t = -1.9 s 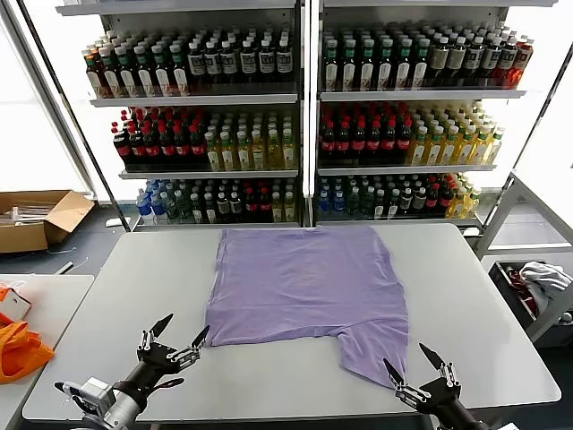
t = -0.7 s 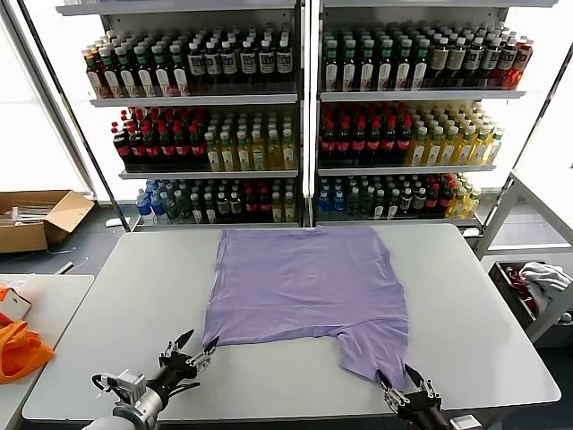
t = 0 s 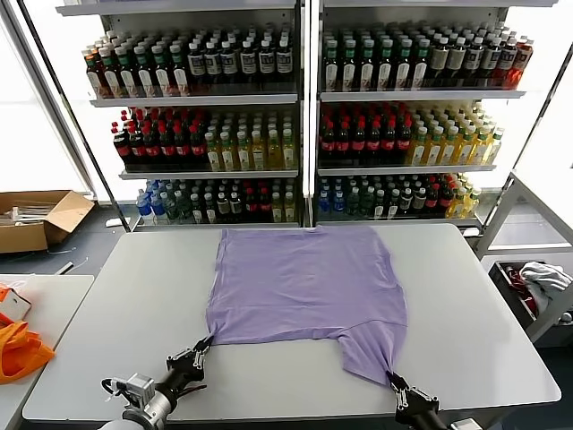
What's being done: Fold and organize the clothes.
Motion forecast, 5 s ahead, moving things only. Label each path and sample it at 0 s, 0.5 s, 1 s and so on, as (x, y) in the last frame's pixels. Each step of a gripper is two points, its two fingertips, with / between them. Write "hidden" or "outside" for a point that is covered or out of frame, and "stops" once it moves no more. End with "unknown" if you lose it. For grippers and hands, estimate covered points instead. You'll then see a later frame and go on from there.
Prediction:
purple T-shirt: (310, 291) (307, 294) (305, 301) (303, 308) (302, 305) (301, 294) (300, 284) (300, 285) (300, 285) (301, 286) (300, 294)
robot's left gripper: (212, 336)/(214, 337) (204, 337)/(206, 337) (194, 343)/(196, 343) (189, 355)/(191, 355) (198, 332)/(200, 333) (198, 296)/(200, 296) (195, 278)/(205, 280) (183, 291)/(211, 298) (187, 306)/(217, 313) (200, 313)/(214, 316) (203, 328)/(205, 328)
robot's right gripper: (387, 379)/(384, 379) (384, 377)/(382, 378) (383, 393)/(381, 394) (383, 381)/(381, 382) (390, 332)/(388, 332) (389, 286)/(387, 287) (374, 270)/(365, 271) (407, 289)/(378, 291) (404, 320)/(380, 321) (389, 325)/(385, 326) (392, 329)/(389, 329)

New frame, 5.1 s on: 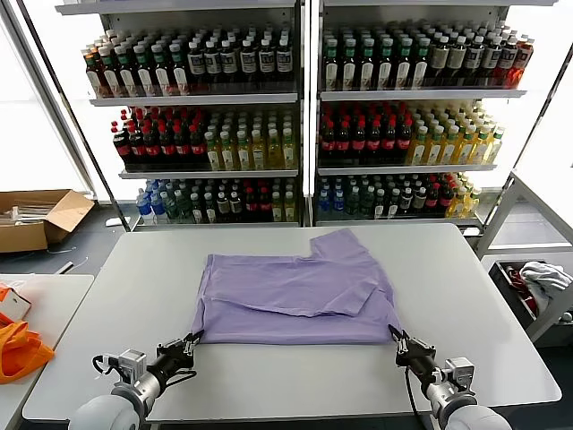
purple T-shirt: (300, 296) (297, 320) (295, 330) (295, 331) (295, 331) (295, 331) (295, 331) (295, 330) (294, 328) (293, 330) (293, 343)
robot's left gripper: (202, 332)/(204, 333) (188, 369)/(190, 370) (164, 362)/(183, 368) (157, 323)/(190, 333) (168, 289)/(196, 299) (182, 277)/(209, 285) (193, 280)/(209, 285) (203, 287)/(205, 288) (202, 278)/(204, 278) (197, 273)/(199, 274) (191, 299)/(193, 300)
robot's right gripper: (394, 332)/(391, 333) (396, 357)/(393, 358) (418, 336)/(395, 338) (401, 281)/(372, 286) (362, 248)/(338, 256) (351, 247)/(328, 254) (339, 254)/(329, 257) (336, 252)/(334, 253) (336, 238)/(335, 239) (350, 249)/(348, 249) (364, 286)/(362, 287)

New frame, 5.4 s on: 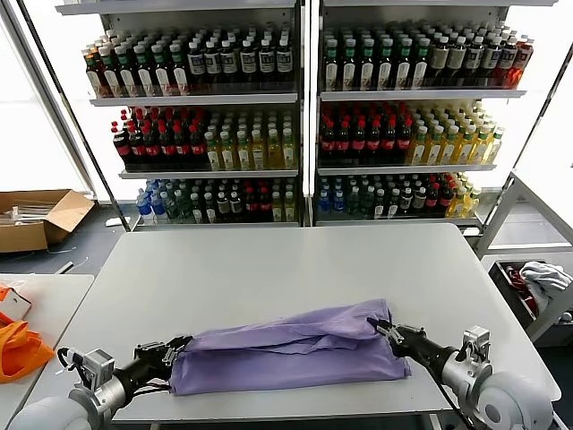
purple T-shirt: (294, 353) (295, 353) (295, 353) (295, 353) (295, 353) (293, 354) (222, 346) (210, 343) (224, 346) (230, 348) (230, 348)
robot's left gripper: (191, 336)/(193, 337) (166, 321)/(187, 329) (153, 344)/(192, 346) (162, 362)/(201, 356) (182, 371)/(205, 366) (194, 368)/(197, 367) (117, 324)/(119, 324) (136, 291)/(138, 291) (228, 323)/(231, 323) (249, 328)/(266, 332) (200, 310)/(236, 316)
robot's right gripper: (368, 330)/(366, 330) (391, 316)/(376, 322) (421, 300)/(387, 310) (422, 299)/(387, 310) (421, 298)/(386, 309) (421, 295)/(385, 305) (420, 295)/(385, 305) (417, 294)/(381, 304) (412, 296)/(377, 306) (407, 300)/(371, 311) (406, 299)/(371, 311)

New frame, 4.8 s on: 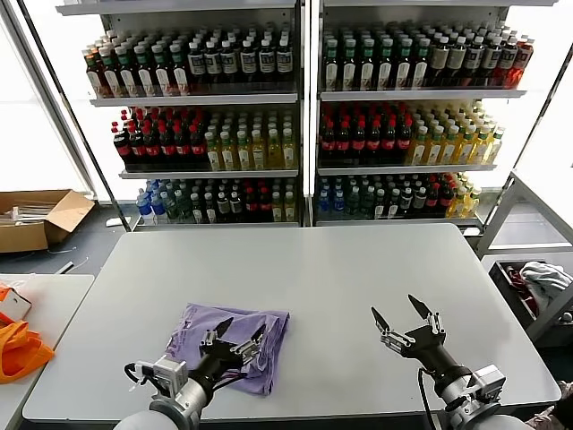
purple T-shirt: (230, 348) (230, 348) (230, 348) (231, 348) (213, 344) (131, 325) (135, 311) (240, 315) (274, 319) (281, 322) (280, 321)
robot's left gripper: (232, 318)/(263, 325) (173, 313)/(208, 317) (172, 328)/(204, 328) (190, 333)/(204, 332) (187, 333)/(189, 332) (92, 307)/(95, 306) (119, 279)/(122, 278) (293, 309)/(295, 308) (311, 288)/(329, 288) (257, 255)/(286, 256) (206, 250)/(237, 251)
robot's right gripper: (406, 299)/(371, 310) (405, 299)/(370, 310) (403, 296)/(369, 308) (404, 297)/(369, 308) (407, 295)/(372, 307) (404, 294)/(369, 306) (397, 299)/(364, 311) (399, 305)/(365, 317) (412, 306)/(378, 313) (390, 314)/(358, 318) (342, 339)/(315, 340)

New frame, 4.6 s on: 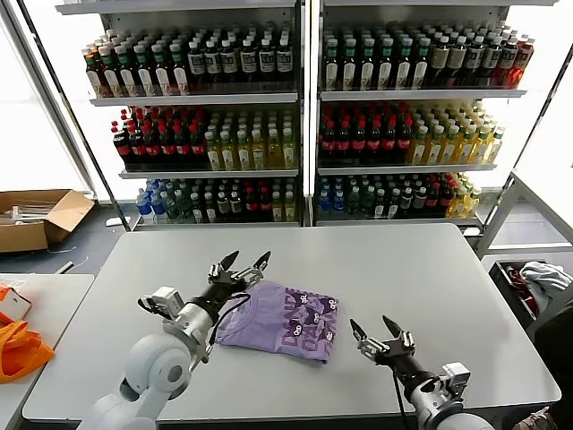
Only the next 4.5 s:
purple T-shirt: (281, 322) (280, 321) (278, 321) (293, 321) (311, 321) stops
robot's left gripper: (241, 251)/(271, 252) (201, 252)/(232, 252) (188, 260)/(219, 260) (190, 265)/(221, 265) (199, 264)/(231, 265) (197, 267)/(229, 268) (196, 270)/(227, 271) (182, 274)/(215, 275) (151, 276)/(186, 275) (138, 280)/(174, 279)
robot's right gripper: (379, 322)/(348, 324) (334, 340)/(311, 341) (317, 336)/(312, 338) (352, 319)/(350, 320) (379, 298)/(361, 305) (347, 295)/(315, 303) (347, 290)/(315, 296) (417, 270)/(379, 275) (483, 287)/(440, 290) (504, 295)/(458, 297)

